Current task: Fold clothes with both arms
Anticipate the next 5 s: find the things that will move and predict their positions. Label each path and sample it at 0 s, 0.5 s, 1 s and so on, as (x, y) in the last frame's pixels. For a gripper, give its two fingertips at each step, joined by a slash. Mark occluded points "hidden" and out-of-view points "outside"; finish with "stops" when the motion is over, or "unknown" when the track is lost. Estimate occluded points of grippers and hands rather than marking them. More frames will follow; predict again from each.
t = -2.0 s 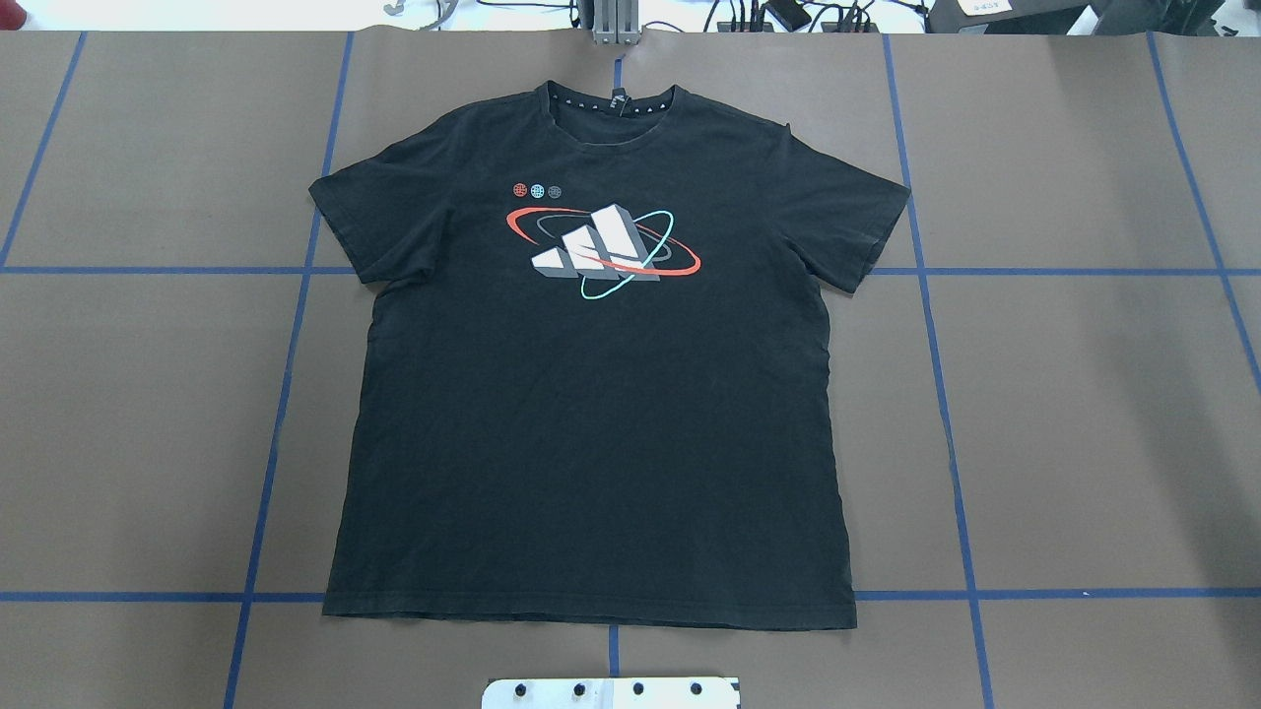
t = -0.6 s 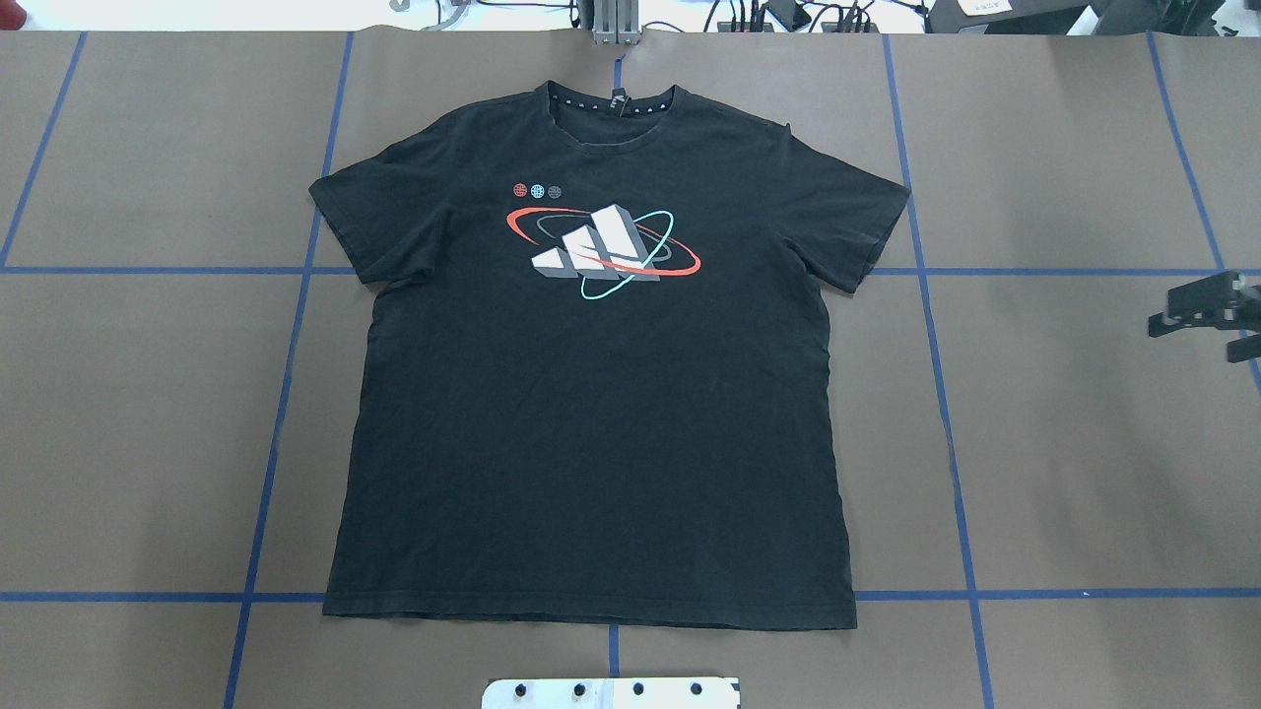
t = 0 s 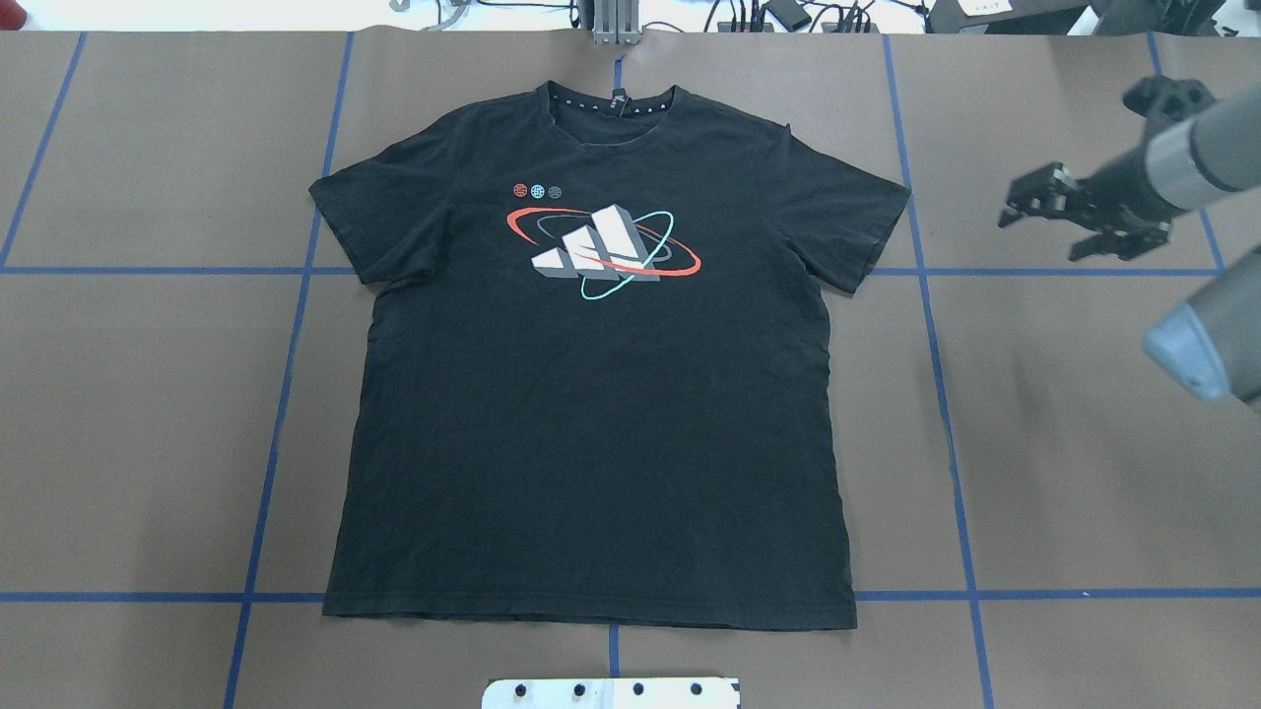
robot's left gripper: outside outside outside outside outside outside outside outside outside outside (36, 140)/(103, 150)
robot's right gripper: (1006, 228)/(1073, 257) (909, 180)/(967, 204) (891, 174)/(943, 189) (876, 168)/(924, 182) (877, 179)/(923, 191) (889, 185)/(914, 192) (886, 180)/(888, 181) (808, 165)/(810, 165) (742, 149)/(743, 149) (725, 153)/(726, 154) (715, 167)/(717, 168)

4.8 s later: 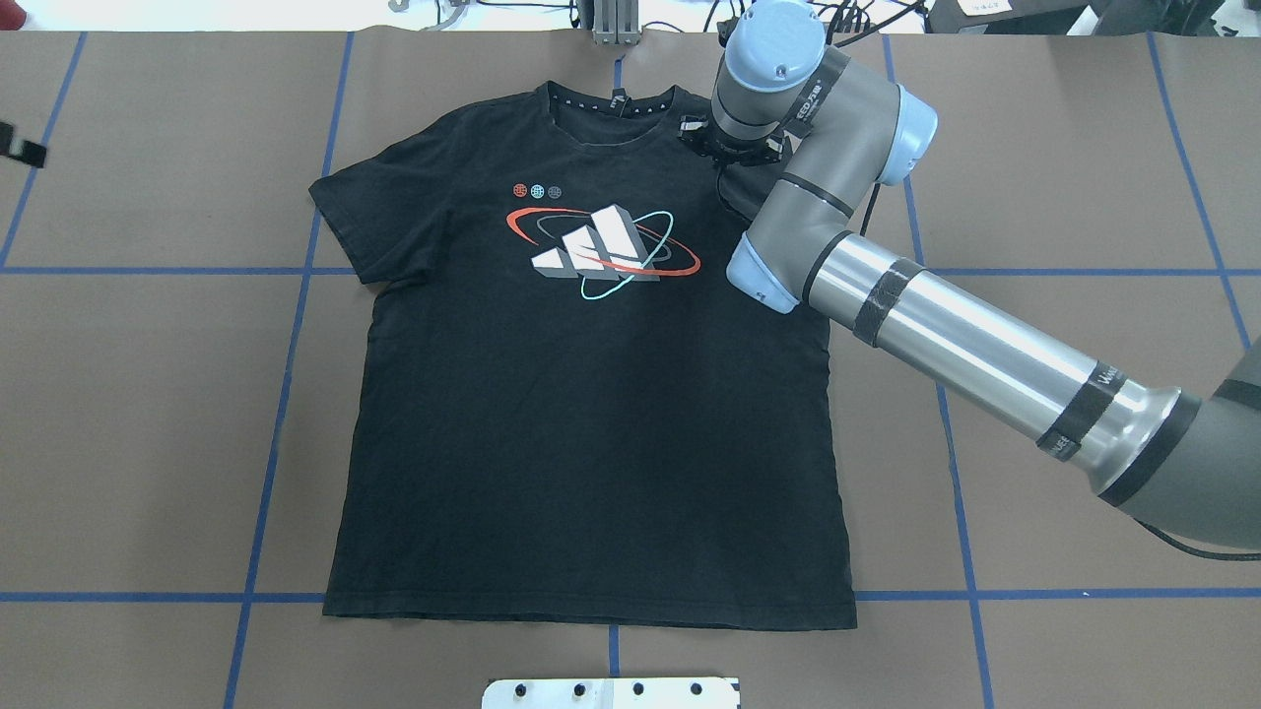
robot's left gripper: outside/(36, 166) (138, 129)/(204, 137) (213, 129)/(274, 133) (257, 165)/(314, 169) (280, 193)/(325, 199) (297, 197)/(329, 202) (301, 189)/(328, 194) (305, 189)/(329, 194) (318, 192)/(318, 192) (338, 169)/(338, 169) (431, 149)/(431, 149)
robot's right gripper: (719, 164)/(720, 165) (703, 165)/(705, 166) (690, 158)/(703, 162) (660, 164)/(723, 185) (739, 225)/(804, 247) (802, 255)/(868, 278) (821, 259)/(887, 282) (826, 256)/(892, 279) (825, 255)/(891, 277) (832, 245)/(898, 269) (869, 234)/(935, 259)

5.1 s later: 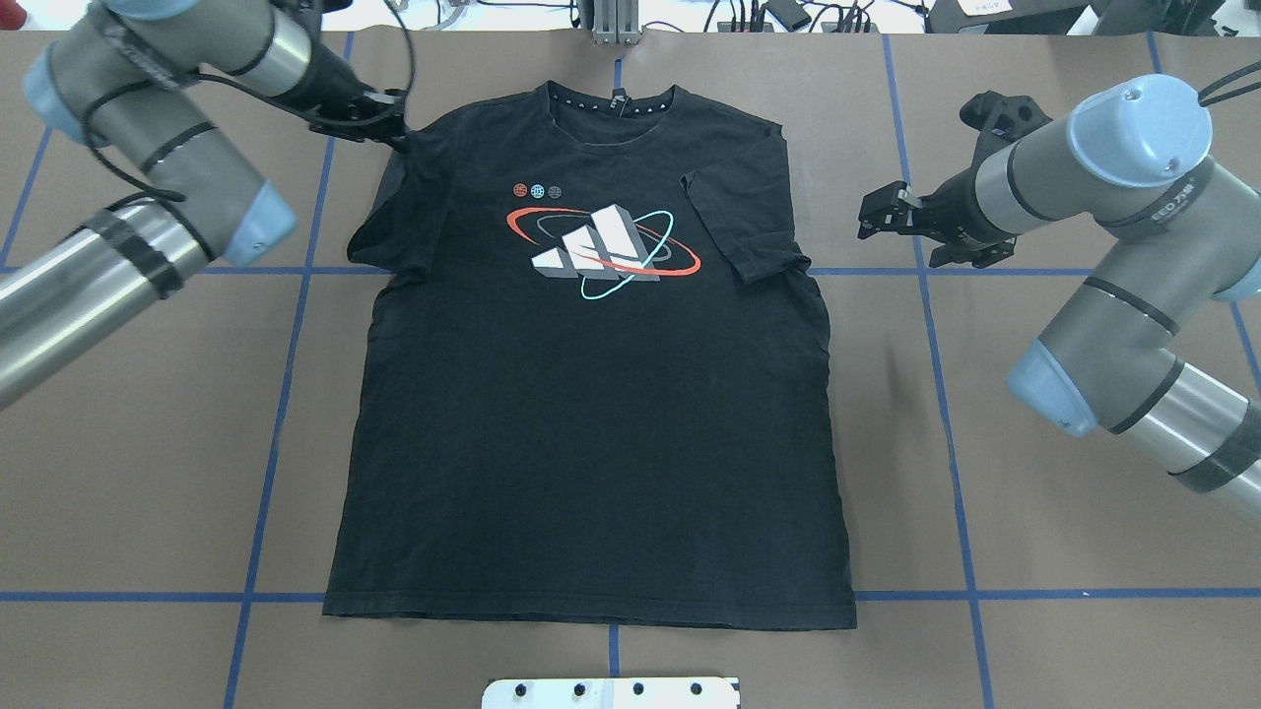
robot's left gripper: (454, 148)/(454, 148) (489, 146)/(490, 146) (484, 141)/(525, 131) (420, 179)/(485, 161) (360, 236)/(424, 215) (347, 276)/(410, 255) (343, 289)/(407, 268) (337, 307)/(400, 286) (335, 331)/(399, 312) (341, 346)/(405, 327) (340, 364)/(404, 345)
robot's right gripper: (874, 234)/(940, 259) (885, 235)/(951, 260) (886, 231)/(951, 260) (878, 341)/(938, 389) (849, 491)/(906, 543) (842, 588)/(901, 634) (833, 609)/(888, 649) (834, 614)/(881, 648) (848, 602)/(869, 617) (846, 603)/(871, 622) (842, 610)/(870, 631)

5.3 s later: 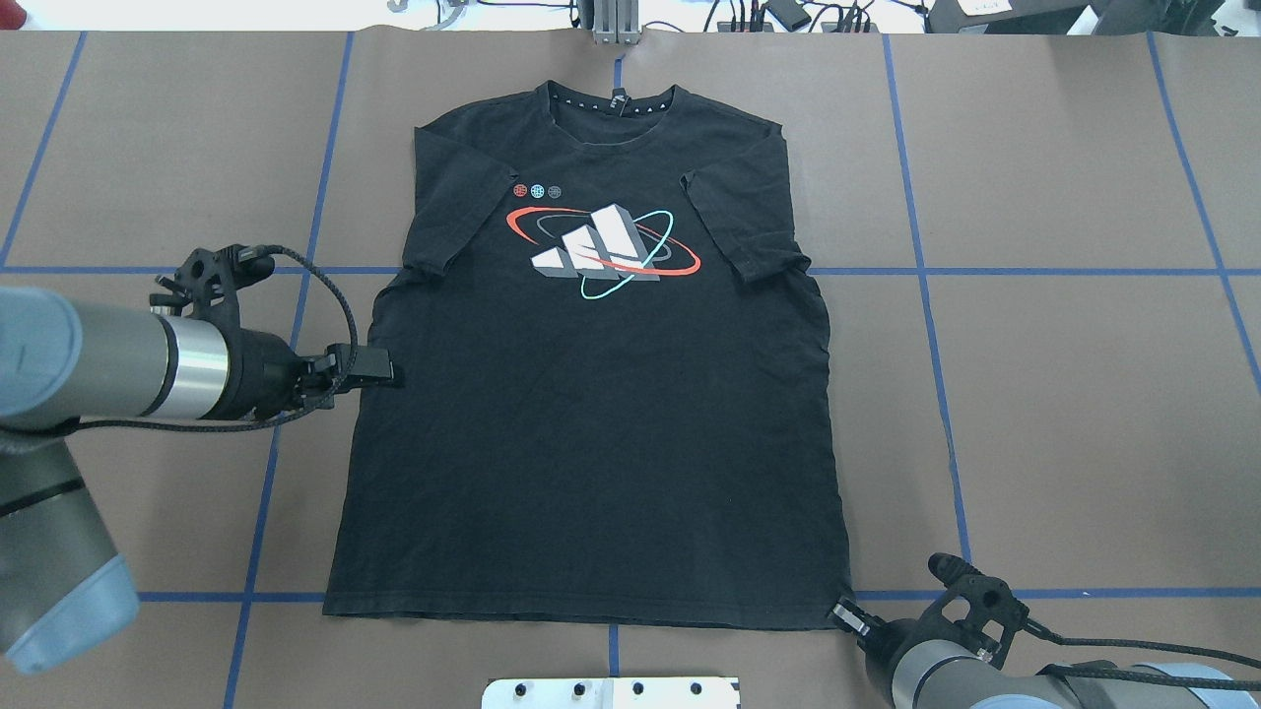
black printed T-shirt: (597, 368) (597, 368) (597, 368) (597, 368) (597, 368) (597, 368) (597, 368) (596, 371) (604, 385) (610, 368) (614, 339)
robot's left gripper: (338, 396)/(403, 377) (322, 518)/(389, 496) (300, 588)/(362, 570) (329, 602)/(377, 588) (346, 600)/(369, 594) (344, 600)/(368, 593) (351, 597)/(356, 596) (337, 598)/(339, 598) (350, 609)/(352, 609) (362, 609)/(364, 608) (399, 495)/(401, 493)
robot's right gripper: (852, 618)/(857, 622) (851, 607)/(851, 607) (852, 605)/(852, 605) (856, 604)/(856, 604) (857, 605)/(857, 605) (857, 606)/(858, 606) (857, 605)/(857, 605) (860, 606)/(860, 606) (881, 638)/(881, 638) (904, 644)/(905, 644) (919, 537)/(920, 538)

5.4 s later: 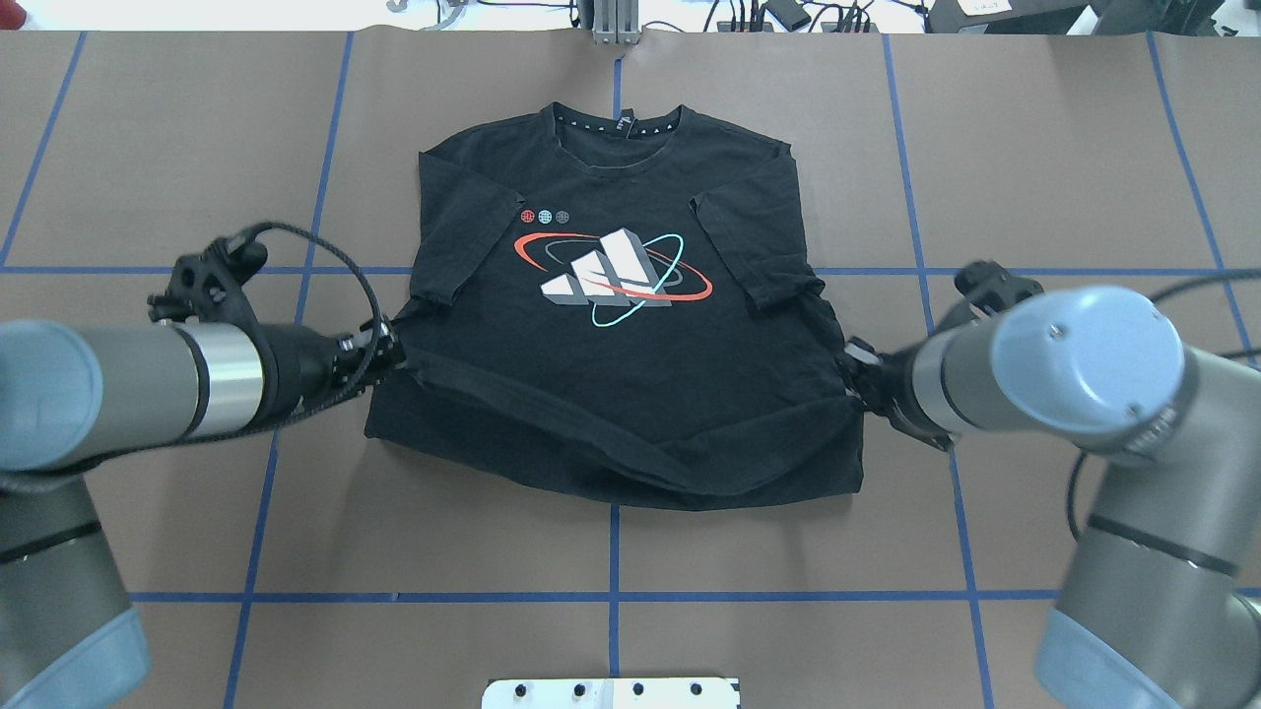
black printed T-shirt: (617, 315) (608, 285) (601, 262) (602, 254) (604, 246) stops
robot's left gripper: (410, 360)/(412, 358) (374, 236)/(375, 235) (367, 192)/(368, 190) (381, 168)/(382, 167) (392, 147)/(393, 145) (372, 135)/(388, 122) (336, 125)/(384, 86) (341, 115)/(389, 75) (331, 120)/(379, 80) (329, 121)/(377, 80) (321, 130)/(369, 91)
robot's right gripper: (858, 398)/(858, 398) (856, 295)/(856, 295) (860, 230)/(860, 230) (849, 186)/(849, 186) (847, 176)/(847, 176) (830, 153)/(832, 155) (788, 105)/(828, 151) (818, 213)/(865, 265) (806, 288)/(850, 344) (783, 313)/(826, 368) (782, 326)/(820, 373)

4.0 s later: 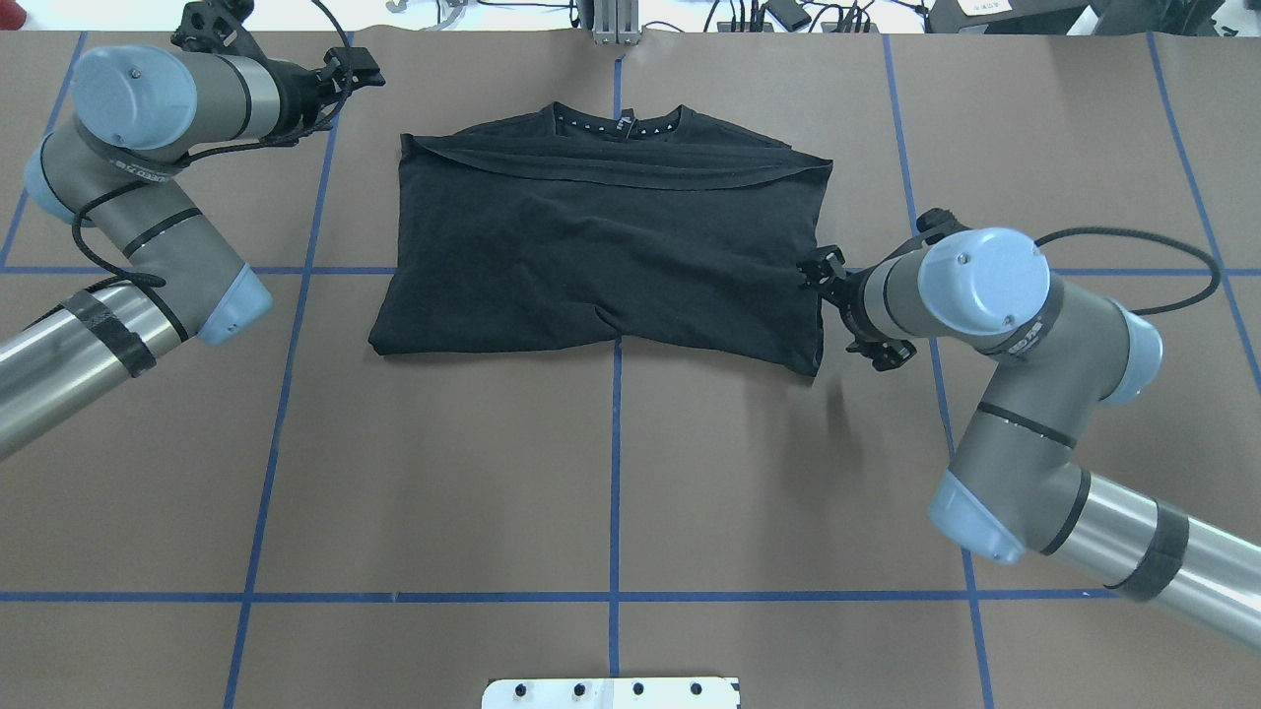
black printed T-shirt: (609, 240) (609, 240) (609, 240) (609, 240) (615, 245) (658, 290) (702, 373) (717, 418) stops
robot's left gripper: (331, 120)/(379, 80) (329, 121)/(377, 80) (321, 130)/(369, 91) (322, 131)/(370, 92) (323, 131)/(372, 91) (332, 123)/(380, 82) (352, 136)/(401, 93) (378, 197)/(428, 149) (393, 313)/(445, 268) (420, 367)/(463, 332) (435, 372)/(469, 346)
robot's right gripper: (808, 286)/(852, 342) (783, 312)/(827, 367) (782, 326)/(820, 373) (791, 332)/(822, 370) (820, 353)/(821, 354) (882, 428)/(883, 428) (847, 637)/(849, 640) (823, 617)/(858, 653) (817, 477)/(878, 554) (797, 388)/(848, 463) (796, 384)/(847, 459)

